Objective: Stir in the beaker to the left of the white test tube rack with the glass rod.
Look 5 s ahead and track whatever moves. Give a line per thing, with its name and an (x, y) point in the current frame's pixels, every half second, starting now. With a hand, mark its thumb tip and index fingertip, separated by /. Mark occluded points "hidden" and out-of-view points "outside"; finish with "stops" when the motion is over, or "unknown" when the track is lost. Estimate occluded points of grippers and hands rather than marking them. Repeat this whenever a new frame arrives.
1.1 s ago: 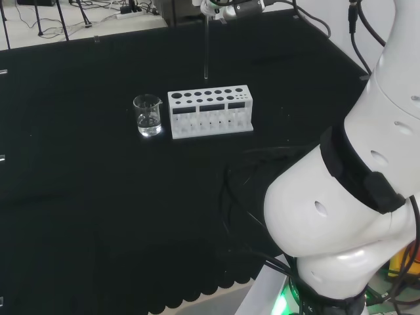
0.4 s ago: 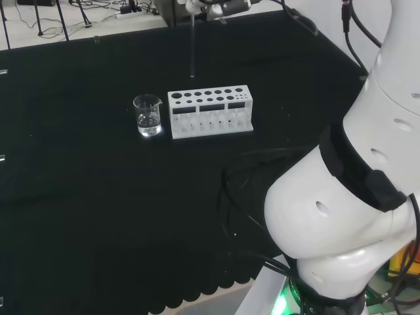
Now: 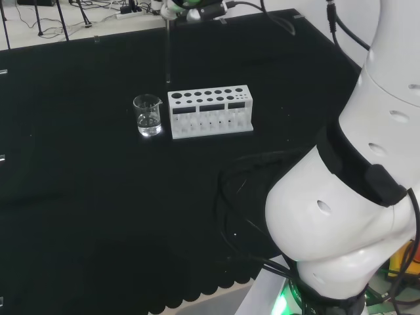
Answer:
glass rod: (168, 47) (150, 54) (136, 66) (142, 76) (145, 86) (143, 88) (146, 88) (153, 89) stops
robot hand: (171, 16)/(165, 14) (152, 22)/(146, 20) (138, 35)/(133, 33) (143, 46)/(137, 43) (145, 56)/(140, 53) (143, 59)/(138, 56) (146, 58)/(140, 55) (153, 59)/(147, 56) stops

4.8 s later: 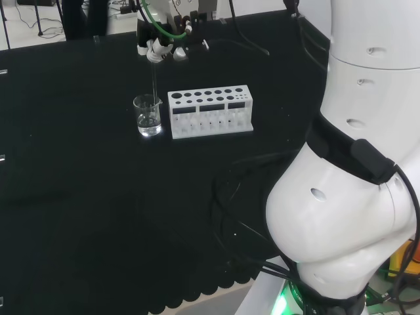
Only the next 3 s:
glass rod: (155, 88) (142, 94) (147, 91) (145, 92) (145, 92) (148, 90) (150, 89)
robot hand: (156, 58)/(150, 56) (143, 65)/(137, 62) (147, 62)/(141, 59) (145, 63)/(140, 60) (144, 63)/(139, 60) (148, 60)/(142, 57) (150, 58)/(144, 56)

